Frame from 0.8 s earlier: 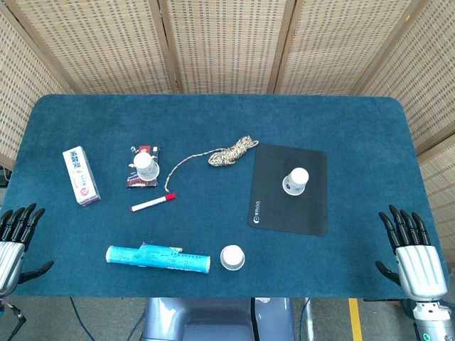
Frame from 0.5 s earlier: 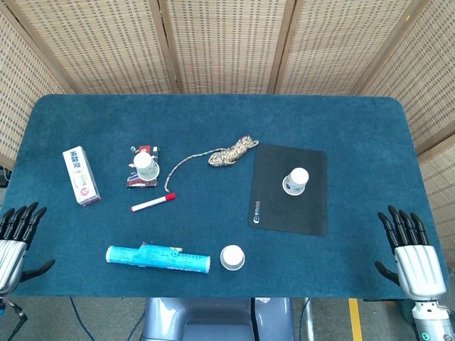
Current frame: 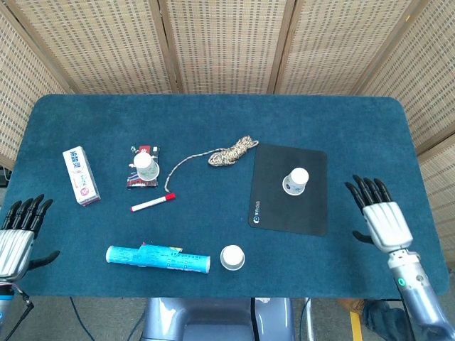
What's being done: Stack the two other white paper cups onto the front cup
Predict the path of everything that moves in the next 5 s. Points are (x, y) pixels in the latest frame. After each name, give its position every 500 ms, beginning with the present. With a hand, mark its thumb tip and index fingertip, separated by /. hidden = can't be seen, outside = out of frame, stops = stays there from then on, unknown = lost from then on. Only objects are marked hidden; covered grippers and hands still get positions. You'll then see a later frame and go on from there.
white paper cup: (296, 182) (296, 182) (295, 181) (288, 184) (274, 210) (255, 244) (239, 254) (233, 257) stops
left robot hand: (59, 252)/(52, 200) (57, 244)/(48, 193) (56, 239)/(45, 189) (55, 240)/(44, 189) (54, 242)/(42, 190) (50, 243)/(36, 190) (47, 244)/(32, 190) (45, 244)/(30, 190) (45, 242)/(29, 189) (56, 220)/(47, 167) (96, 187)/(103, 138)
right robot hand: (353, 232)/(346, 183) (323, 209)/(314, 169) (302, 192)/(294, 162) (295, 191)/(289, 168) (284, 218)/(272, 194) (266, 251)/(248, 227) (251, 261)/(229, 238) (253, 262)/(220, 232) (282, 232)/(250, 201) (338, 214)/(314, 178) (365, 233)/(354, 188)

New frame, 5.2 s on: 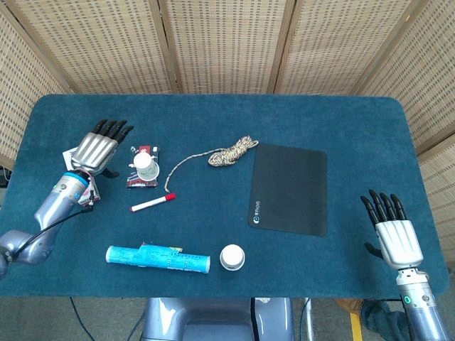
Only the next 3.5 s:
white paper cup: (146, 167) (146, 167) (149, 166) (171, 185) (200, 231) (222, 250) (231, 256) (232, 256)
left robot hand: (118, 174)/(133, 127) (141, 175)/(152, 144) (143, 173)/(151, 148) (161, 194)/(176, 168) (188, 236)/(209, 216) (211, 253)/(234, 236) (224, 258)/(256, 240) (202, 239)/(238, 205)
right robot hand: (365, 244)/(361, 198) (370, 244)/(369, 197) (371, 244)/(371, 195) (370, 245)/(370, 196) (371, 245)/(373, 195) (374, 244)/(376, 194) stops

